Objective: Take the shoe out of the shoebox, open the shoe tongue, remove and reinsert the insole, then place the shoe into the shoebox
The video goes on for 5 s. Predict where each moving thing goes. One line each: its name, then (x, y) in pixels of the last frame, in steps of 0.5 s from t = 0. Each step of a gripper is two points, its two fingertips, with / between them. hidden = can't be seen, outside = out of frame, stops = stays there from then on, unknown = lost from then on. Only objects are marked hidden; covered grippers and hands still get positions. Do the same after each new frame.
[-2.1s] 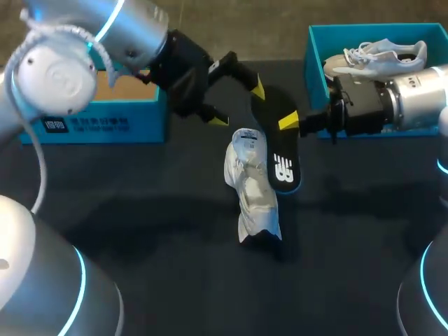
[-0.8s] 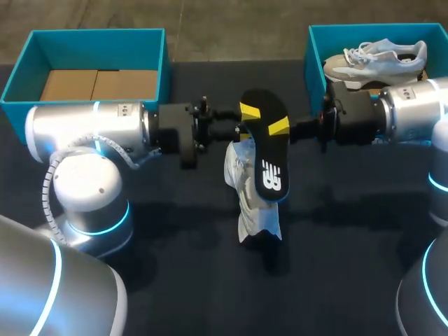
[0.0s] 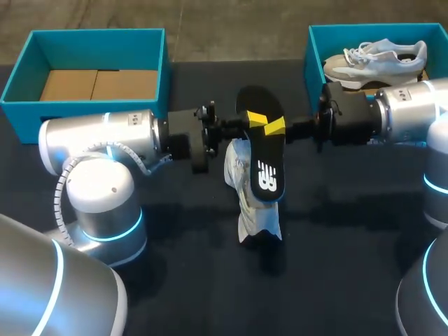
black and blue insole: (263, 144) (261, 150) (255, 161) (253, 166) (253, 167) (245, 160) (238, 159) (234, 164) (234, 173) (237, 180) (242, 184)
robot's left gripper: (266, 122)/(266, 125) (267, 129)/(267, 131) (258, 140)/(258, 143) (256, 148)/(256, 151) (256, 148)/(256, 151) (254, 151)/(255, 154) (248, 157)/(248, 160) (247, 166)/(247, 169) (242, 177)/(242, 179) (246, 180)/(247, 183) (249, 186)/(249, 189)
robot's right gripper: (265, 133)/(265, 134) (270, 130)/(271, 140) (288, 131)/(298, 137) (291, 131)/(304, 126) (291, 131)/(304, 125) (296, 151)/(307, 127) (299, 174)/(307, 142) (296, 175)/(305, 144) (297, 184)/(297, 146) (291, 195)/(291, 160) (287, 197)/(288, 163)

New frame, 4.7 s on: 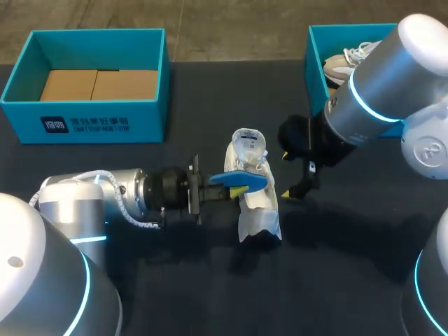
black and blue insole: (239, 181) (244, 186) (248, 189) (251, 193) (254, 197) (255, 198) (255, 198) (257, 197) (258, 196) stops
robot's left gripper: (247, 183)/(248, 186) (251, 186)/(251, 189) (254, 187)/(255, 190) (257, 192)/(257, 194) (259, 194)/(259, 197) (259, 195)/(259, 197) (258, 194)/(258, 197) (257, 193)/(257, 195) (258, 186)/(257, 196) (259, 192)/(259, 196) (257, 197)/(257, 200)
robot's right gripper: (287, 196)/(287, 162) (288, 197)/(288, 163) (295, 199)/(294, 165) (301, 200)/(298, 165) stops

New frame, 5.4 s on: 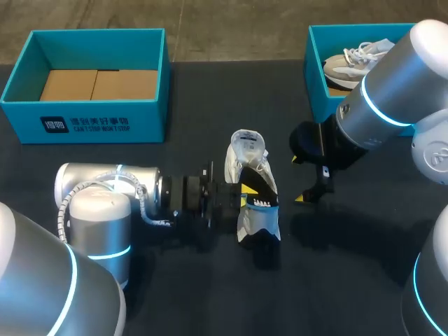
black and blue insole: (259, 191) (263, 200) (259, 194) (259, 189) (261, 194) (260, 191) (259, 188) stops
robot's left gripper: (256, 195)/(256, 197) (259, 188)/(259, 198) (255, 198)/(255, 201) (256, 195)/(256, 197) (259, 187)/(259, 198) (257, 197)/(257, 199) (258, 193)/(258, 195) (258, 185)/(258, 196) (256, 198)/(256, 199) (255, 192)/(255, 193) (260, 187)/(259, 199)

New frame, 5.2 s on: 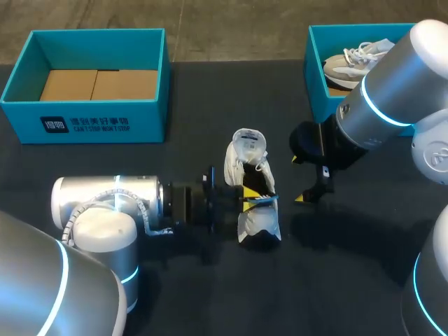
robot's left gripper: (258, 196)/(258, 201) (259, 199)/(259, 201) (257, 193)/(257, 196) (260, 195)/(259, 203) (258, 194)/(258, 196) (260, 188)/(259, 198) (259, 198)/(258, 200) (259, 187)/(258, 199) (257, 166)/(252, 199) (249, 179)/(247, 184) (244, 182)/(243, 182)

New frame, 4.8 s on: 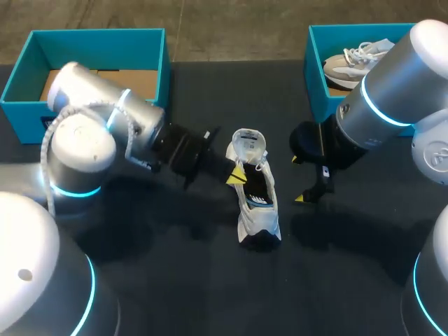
robot's left gripper: (245, 181)/(244, 181) (241, 186)/(240, 187) (244, 181)/(243, 182) (244, 171)/(243, 171) (243, 172)/(242, 172) (250, 183)/(249, 184) (257, 201)/(256, 202) (260, 208)/(260, 208) (261, 218)/(260, 218) (261, 207)/(260, 207) (253, 186)/(252, 186)

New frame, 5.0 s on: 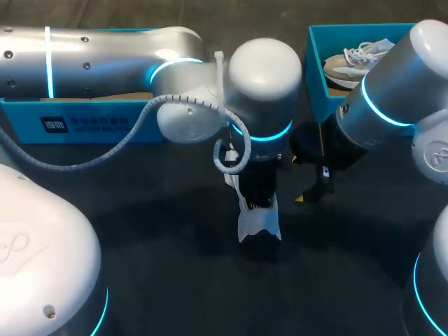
robot's left gripper: (253, 186)/(252, 186) (265, 184)/(243, 185) (272, 182)/(236, 184) (272, 182)/(235, 184) (272, 182)/(235, 183) (270, 181)/(234, 183) (273, 172)/(236, 175) (274, 156)/(236, 160) (276, 127)/(236, 128) (273, 109)/(241, 111) (257, 118)/(245, 118)
robot's right gripper: (300, 199)/(297, 165) (300, 199)/(297, 165) (300, 199)/(297, 165) (311, 192)/(308, 158) (333, 179)/(330, 143) (349, 168)/(347, 130) (368, 174)/(367, 137) (389, 175)/(388, 136) (392, 177)/(390, 138) stops

